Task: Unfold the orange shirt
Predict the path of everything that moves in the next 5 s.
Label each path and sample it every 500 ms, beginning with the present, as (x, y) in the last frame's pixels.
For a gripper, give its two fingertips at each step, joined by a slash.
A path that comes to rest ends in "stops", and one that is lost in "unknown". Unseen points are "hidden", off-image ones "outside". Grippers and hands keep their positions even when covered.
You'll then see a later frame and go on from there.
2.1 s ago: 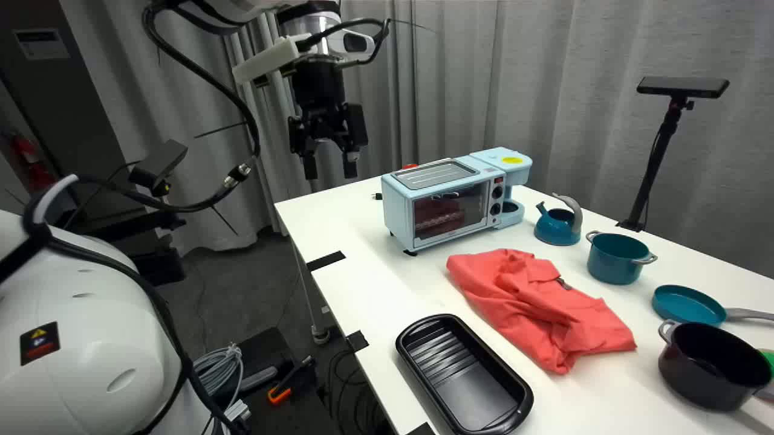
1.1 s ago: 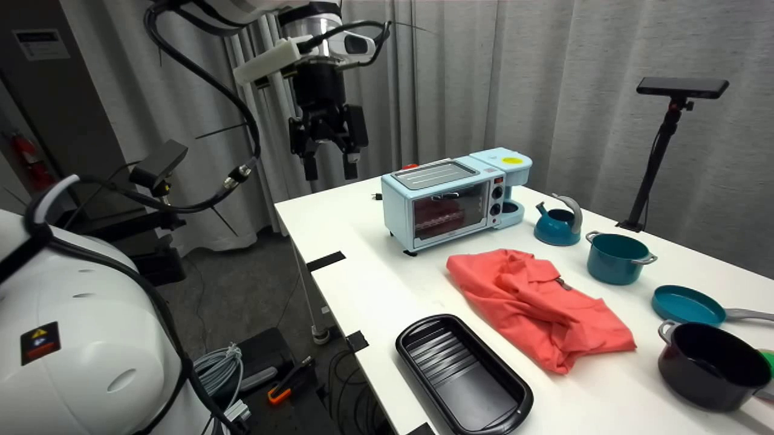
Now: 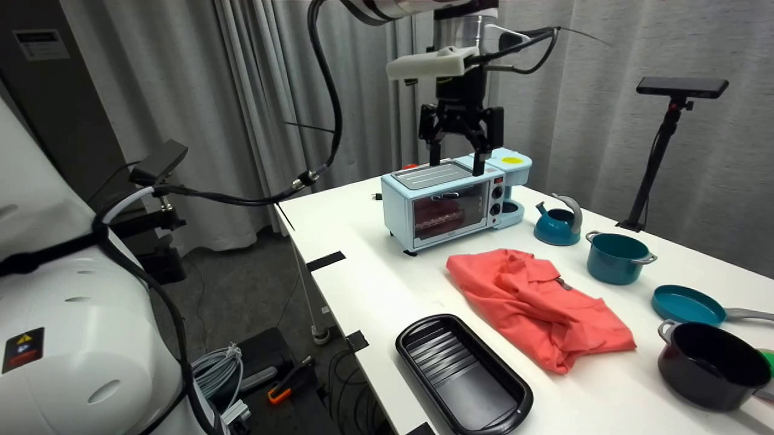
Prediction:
gripper: (478, 175)/(438, 166) (507, 179)/(470, 168) (518, 177)/(483, 166) (512, 194)/(478, 182) (504, 226)/(474, 212) (506, 245)/(478, 230) (517, 262)/(490, 246) (521, 270)/(505, 260) (521, 269)/(520, 268) (525, 241)/(523, 240) (497, 213)/(495, 213)

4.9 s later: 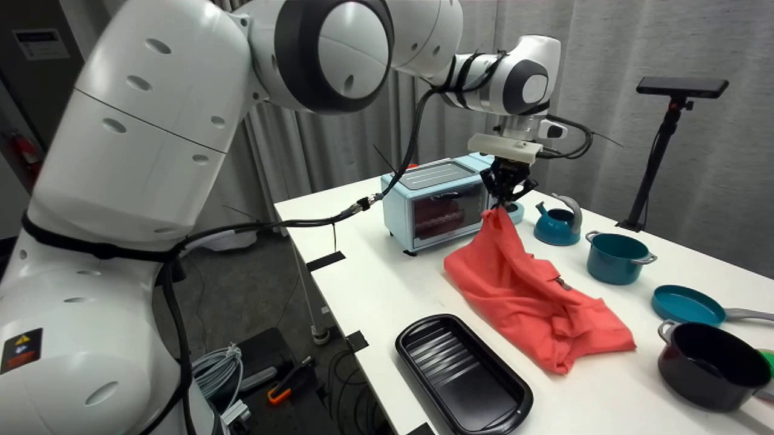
orange shirt: (533, 301) (533, 303) (528, 304) (522, 305) (517, 306) (510, 306) stops
gripper: (503, 214)/(502, 214) (449, 228)/(447, 227) (415, 247)/(414, 247) (391, 257)/(389, 256) (376, 265)/(375, 264) (380, 272)/(364, 264) (420, 266)/(383, 250) (460, 263)/(424, 248) (484, 266)/(450, 255) (493, 279)/(460, 269) (492, 293)/(459, 283)

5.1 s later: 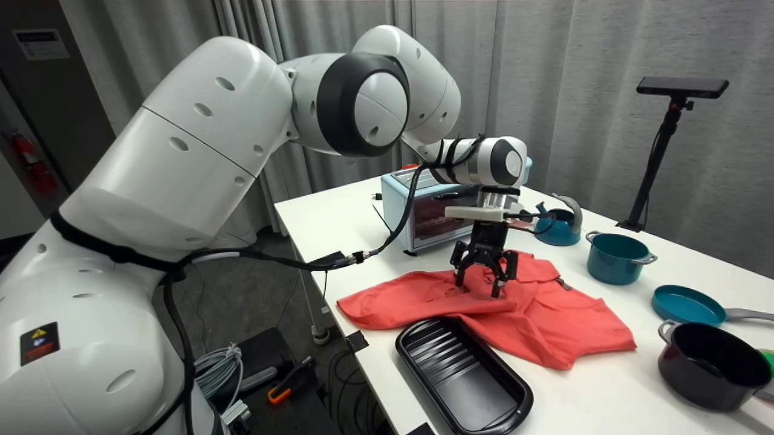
orange shirt: (504, 307) (504, 307) (504, 307) (504, 307) (504, 307) (504, 307) (504, 307) (501, 307) (495, 311) (490, 314) (490, 314)
gripper: (494, 297)/(461, 287) (500, 301)/(467, 292) (502, 300)/(469, 291) (506, 303)/(473, 295) (503, 306)/(479, 300) (492, 305)/(488, 304) (495, 290)/(493, 290) (473, 293)/(471, 292) (452, 314)/(436, 309) (440, 325)/(421, 318) (447, 320)/(421, 310)

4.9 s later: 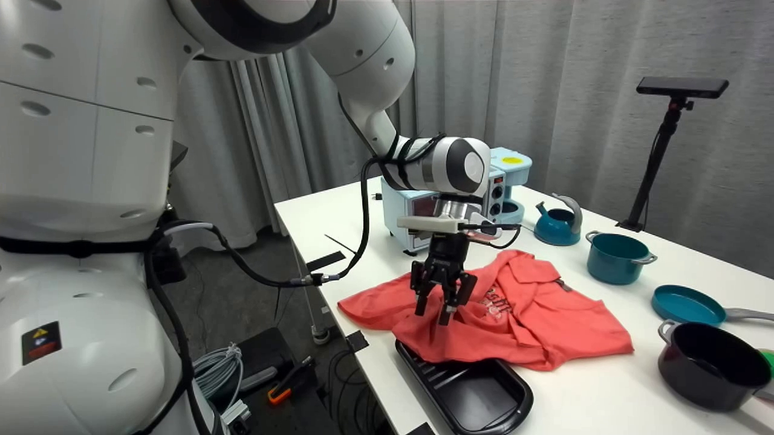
orange shirt: (490, 314) (490, 314) (490, 314) (490, 314) (489, 314) (485, 317) (479, 321) (472, 330) stops
gripper: (443, 324)/(421, 316) (447, 306)/(415, 295) (439, 317)/(406, 306) (426, 325)/(410, 319) (418, 323)/(417, 323) (416, 334)/(414, 334) (400, 356)/(399, 355) (393, 376)/(375, 370) (417, 370)/(374, 356) (470, 327)/(423, 314) (515, 274)/(467, 266)

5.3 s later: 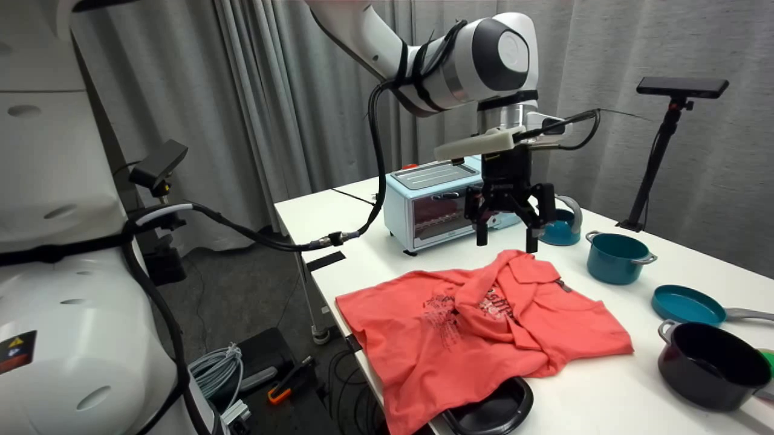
gripper: (532, 252)/(486, 246) (539, 262)/(499, 247) (531, 278)/(497, 259) (531, 283)/(498, 264) (547, 283)/(512, 264) (570, 266)/(534, 249) (567, 262)/(534, 245) (567, 264)/(535, 247) (568, 269)/(532, 254) (565, 270)/(526, 259) (572, 272)/(531, 264)

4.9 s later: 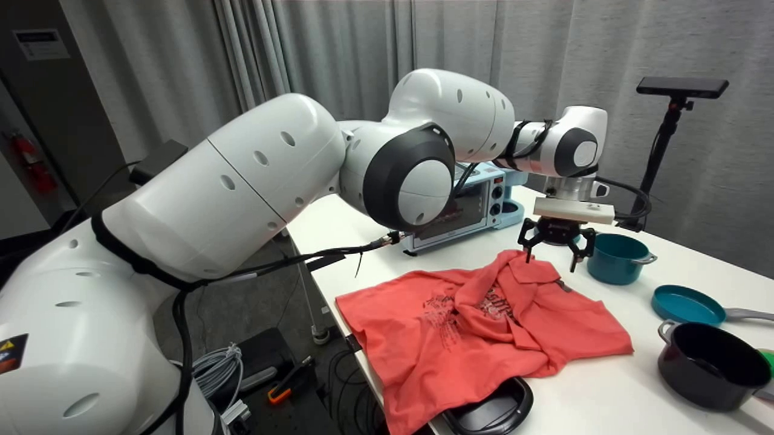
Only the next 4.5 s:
gripper: (571, 272)/(531, 264) (572, 271)/(531, 263) (569, 271)/(528, 263) (566, 256)/(524, 248) (552, 253)/(508, 243) (518, 275)/(475, 262) (483, 318)/(443, 301) (497, 319)/(460, 305) (485, 317)/(472, 312) (474, 304)/(472, 304)

